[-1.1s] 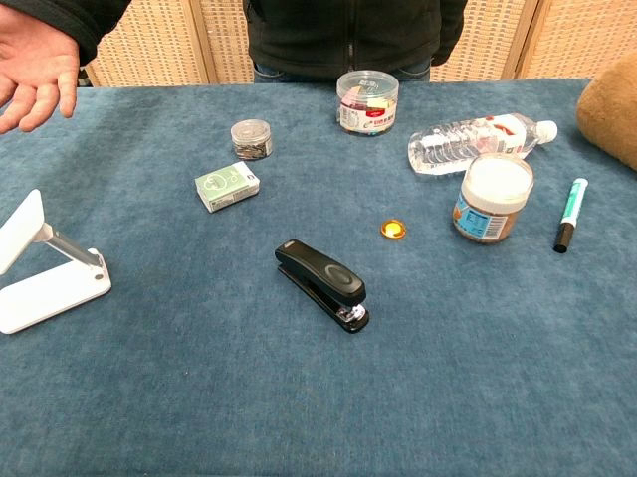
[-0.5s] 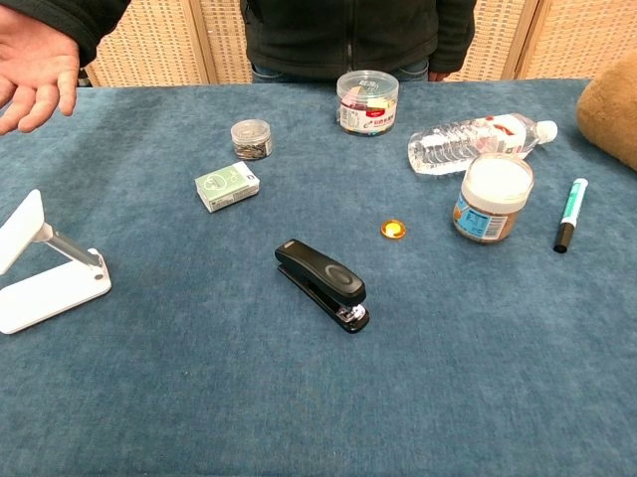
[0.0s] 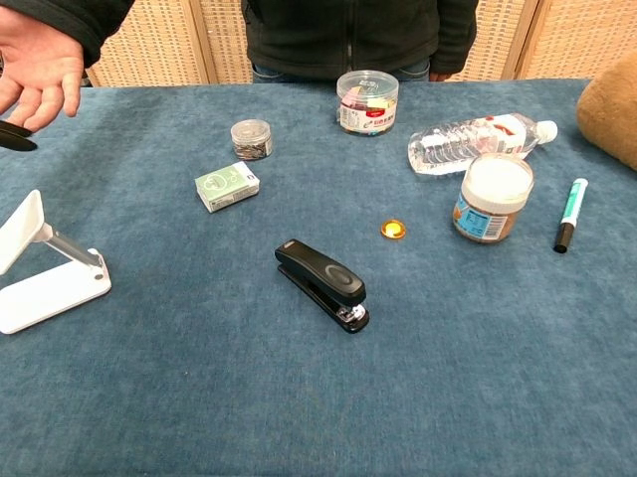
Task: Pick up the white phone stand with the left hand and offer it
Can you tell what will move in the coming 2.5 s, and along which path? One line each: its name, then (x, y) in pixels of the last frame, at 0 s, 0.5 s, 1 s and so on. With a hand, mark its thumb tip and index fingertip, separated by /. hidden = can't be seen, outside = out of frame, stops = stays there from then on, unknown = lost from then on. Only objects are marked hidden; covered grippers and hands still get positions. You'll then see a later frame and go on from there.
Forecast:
white phone stand: (45, 270) (45, 270) (9, 269) (0, 116) (5, 36) (11, 43)
black robot hand: (0, 214)/(37, 147) (14, 278)/(65, 214) (3, 277)/(17, 232) outside outside outside
human hand: (0, 64)/(0, 117) (0, 64)/(0, 116) (0, 60)/(0, 115) (0, 58)/(0, 110) (0, 50)/(0, 105) (0, 53)/(0, 103)

